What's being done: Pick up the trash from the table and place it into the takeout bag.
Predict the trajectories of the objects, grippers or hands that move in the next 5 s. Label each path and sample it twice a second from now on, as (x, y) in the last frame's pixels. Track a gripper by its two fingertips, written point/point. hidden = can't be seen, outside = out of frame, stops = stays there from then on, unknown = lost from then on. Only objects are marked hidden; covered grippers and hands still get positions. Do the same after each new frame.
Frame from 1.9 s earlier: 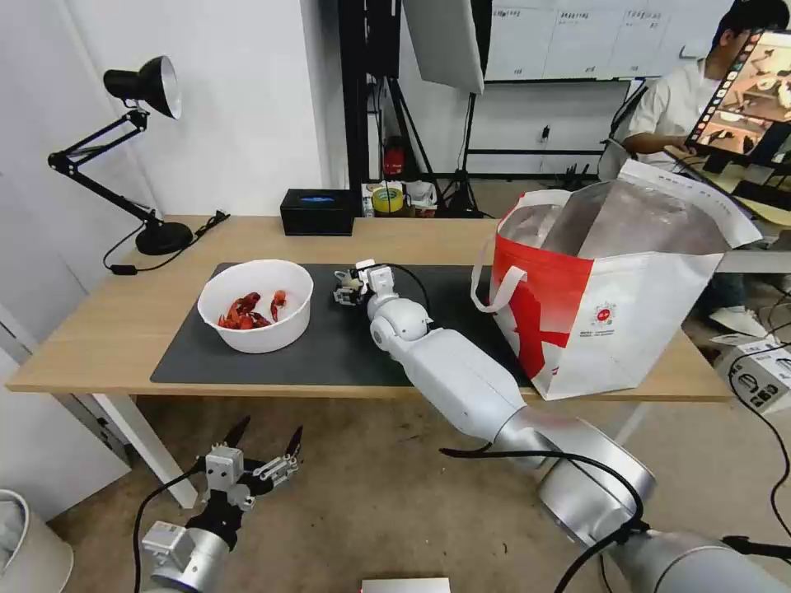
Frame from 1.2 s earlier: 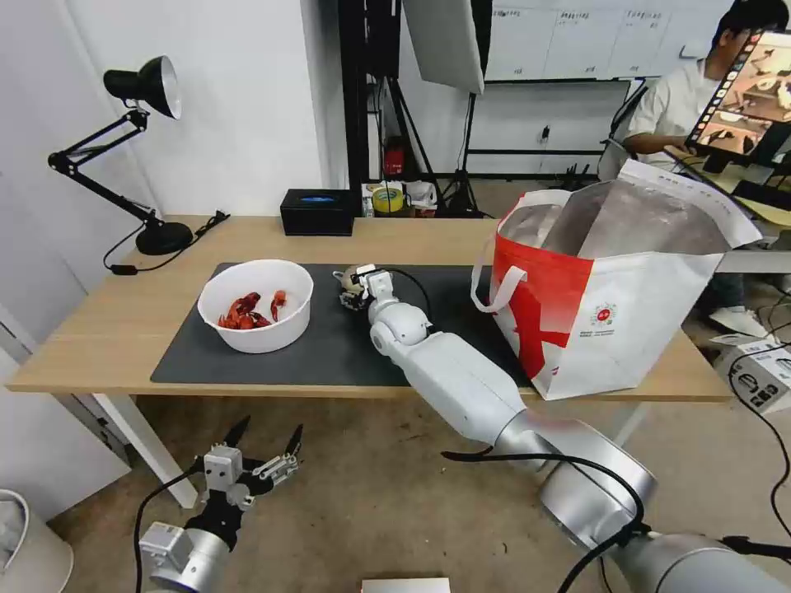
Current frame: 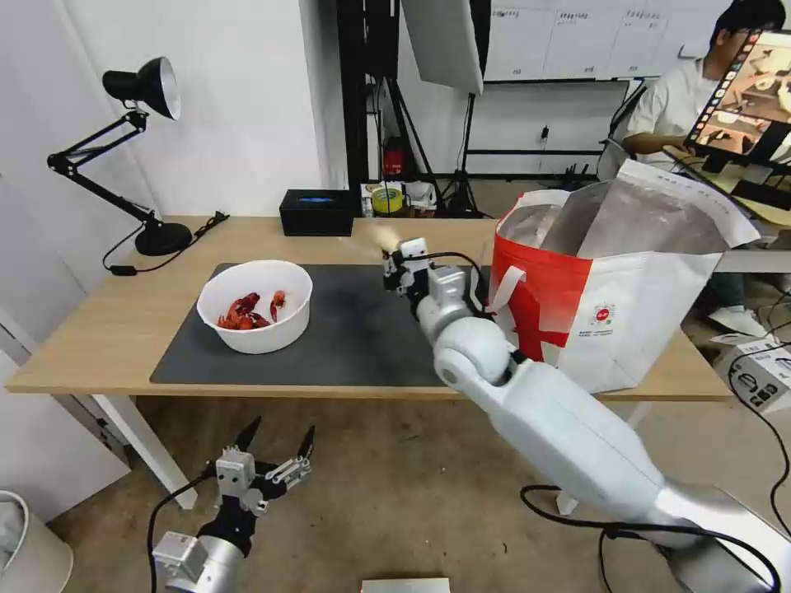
crumpled beige napkin: (382, 241) (470, 154) (591, 170) hidden hidden hidden hidden hidden hidden hidden hidden
robot's left gripper: (258, 422)/(314, 429) (245, 423)/(303, 429) (273, 413)/(329, 422) (274, 414)/(331, 424) (274, 413)/(331, 423) (273, 411)/(330, 421) (270, 408)/(326, 418) (264, 407)/(321, 416) (260, 410)/(317, 418) (260, 411)/(317, 420) (263, 421)/(319, 430)
robot's right gripper: (390, 238)/(386, 239) (477, 153)/(472, 154) (599, 181)/(594, 182) (613, 195)/(592, 197) (640, 186)/(579, 192) (639, 182)/(569, 190) (559, 205)/(497, 216) (502, 294)/(445, 314) (507, 378)/(452, 393) (516, 406)/(461, 419) (520, 397)/(465, 410)

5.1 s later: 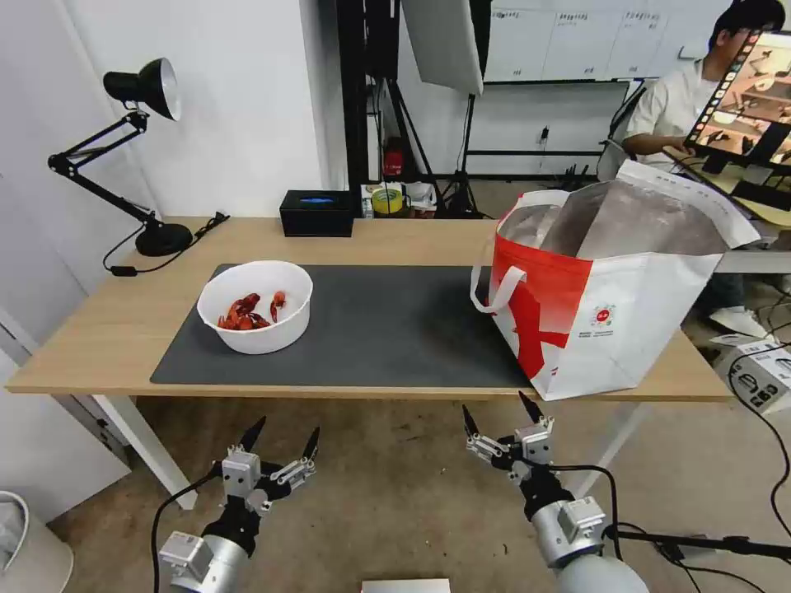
white bowl with crayfish shells: (256, 305) (256, 305) (256, 305) (256, 305) (256, 305) (256, 305) (258, 306) (263, 309) (280, 292) (316, 243) (394, 178)
robot's left gripper: (263, 421)/(318, 430) (248, 404)/(305, 411) (209, 330)/(264, 326) (180, 285)/(228, 270) (179, 306)/(226, 291) (189, 325)/(236, 311) (197, 322)/(233, 310) (210, 316)/(222, 312) (225, 289)/(225, 289) (254, 221)/(254, 221) (332, 147)/(332, 147)

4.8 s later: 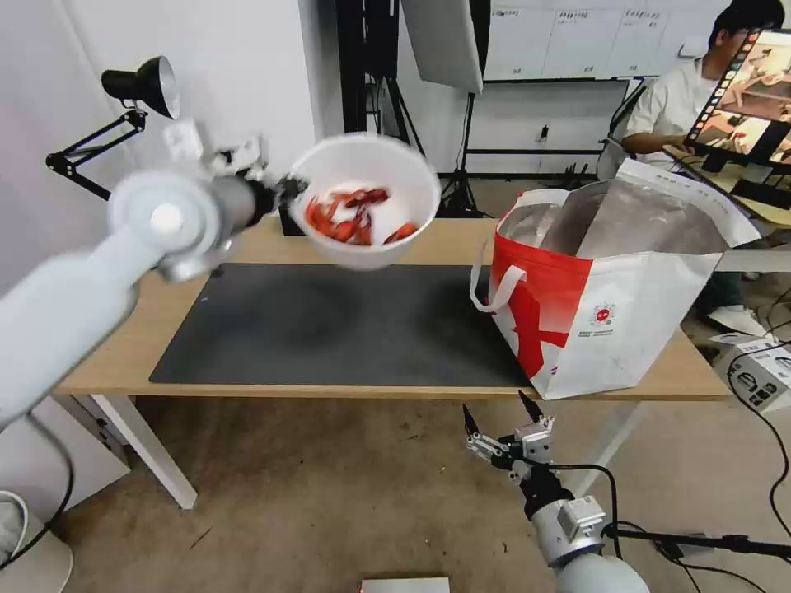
white bowl with crayfish shells: (363, 200) (440, 145) (565, 152) (595, 178) (587, 194) (571, 215) (555, 236) (546, 248) stops
robot's left gripper: (307, 180)/(308, 180) (384, 126)/(384, 125) (487, 127)/(487, 127) (529, 149)/(529, 149) (541, 154)/(541, 154) (552, 169)/(552, 169) (523, 180)/(555, 188) (486, 173)/(546, 185) (377, 197)/(431, 207) (287, 248)/(337, 256) (228, 285)/(282, 289)

